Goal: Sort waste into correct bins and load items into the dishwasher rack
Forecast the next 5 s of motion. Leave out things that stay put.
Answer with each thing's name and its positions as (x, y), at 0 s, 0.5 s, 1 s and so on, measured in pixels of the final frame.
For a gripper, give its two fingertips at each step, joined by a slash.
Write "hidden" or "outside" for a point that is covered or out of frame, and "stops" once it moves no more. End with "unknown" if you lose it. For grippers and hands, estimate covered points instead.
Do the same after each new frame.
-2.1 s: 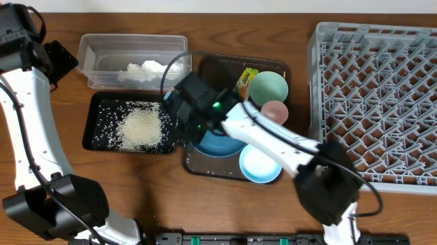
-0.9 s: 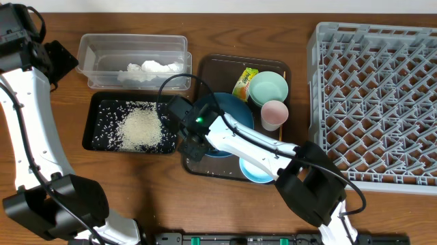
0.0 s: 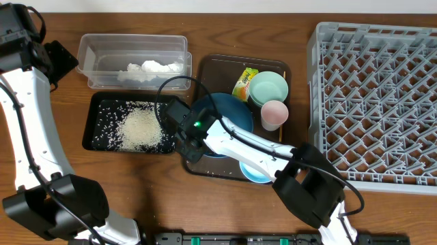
dark blue plate: (221, 125) (255, 92) (294, 54) (337, 18) (399, 14) (396, 23) (414, 39) (410, 38) (398, 34) (396, 42) (402, 49)
right gripper: (194, 147)/(198, 143) (234, 106)/(238, 102) (280, 58)/(284, 54) (330, 13)/(333, 9) (404, 10)/(405, 4) (405, 11)/(406, 5) (423, 22)/(424, 17) (423, 20)/(424, 14) (416, 15)/(417, 9) (415, 20)/(416, 15) (425, 30)/(426, 25)

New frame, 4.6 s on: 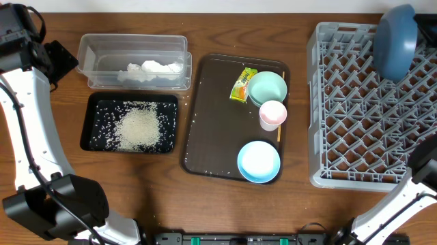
dark blue plate: (395, 43) (402, 50) (406, 58) (406, 63) stops
mint green bowl: (268, 89) (268, 89) (268, 89) (268, 89) (268, 89) (268, 89) (268, 89) (268, 89) (268, 89) (271, 84) (278, 72)
right gripper: (414, 20)/(416, 16) (426, 32)/(428, 27) outside outside (272, 38)/(272, 16) (257, 53)/(265, 40) (234, 79)/(253, 79) (237, 85)/(255, 84) (242, 88)/(254, 87) (249, 83)/(254, 82) (257, 69)/(262, 68)

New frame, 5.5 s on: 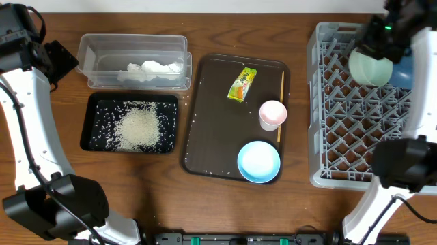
mint green bowl: (371, 66) (375, 76) (371, 87) (377, 98) (379, 111) (380, 122) (380, 122) (380, 122) (380, 122) (382, 121) (384, 120)
right gripper: (359, 51)/(363, 54) (376, 59)/(377, 63) (383, 72)/(383, 77) (400, 82)/(400, 89) (417, 90)/(420, 101) (424, 95)/(431, 110) (392, 95)/(406, 112) (383, 102)/(397, 119) (383, 101)/(395, 119) (384, 97)/(398, 112) (387, 92)/(403, 106)

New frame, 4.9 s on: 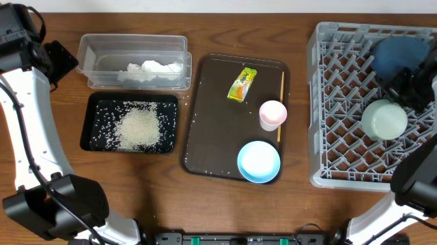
light blue bowl: (259, 162) (259, 162) (259, 162) (259, 162) (259, 162) (259, 162) (259, 162) (259, 162) (258, 160) (263, 139) (330, 103)
right gripper: (385, 93)/(401, 106) (396, 91)/(411, 106) (380, 106)/(396, 124) (370, 98)/(389, 116) (360, 90)/(381, 107) (298, 83)/(319, 91) (235, 149)/(259, 143) (224, 171)/(248, 165) (231, 168)/(246, 163) (240, 146)/(246, 143) (307, 106)/(312, 104)

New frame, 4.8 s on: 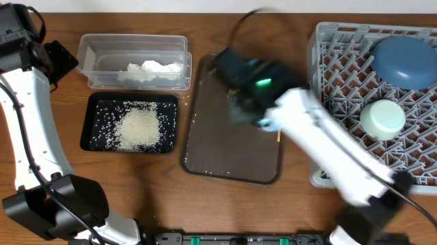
light blue bowl: (270, 110) (419, 91) (432, 83) (421, 88) (417, 94) (423, 107) (426, 114) stops
right gripper: (246, 118)/(251, 116) (399, 88)/(403, 86) outside (421, 87)/(423, 92) (422, 93)/(424, 98) outside outside outside (430, 95)/(436, 103) (429, 98)/(435, 106) (427, 104)/(433, 111)

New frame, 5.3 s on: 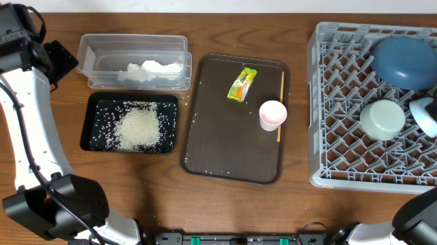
right gripper: (426, 107)/(432, 114) (429, 108)/(434, 116) (426, 110)/(432, 120) (418, 111)/(428, 126) (420, 111)/(430, 125) (425, 110)/(434, 123) (432, 111)/(436, 120) (389, 94)/(407, 110) (368, 102)/(391, 119) (375, 102)/(397, 117) (410, 95)/(426, 110)

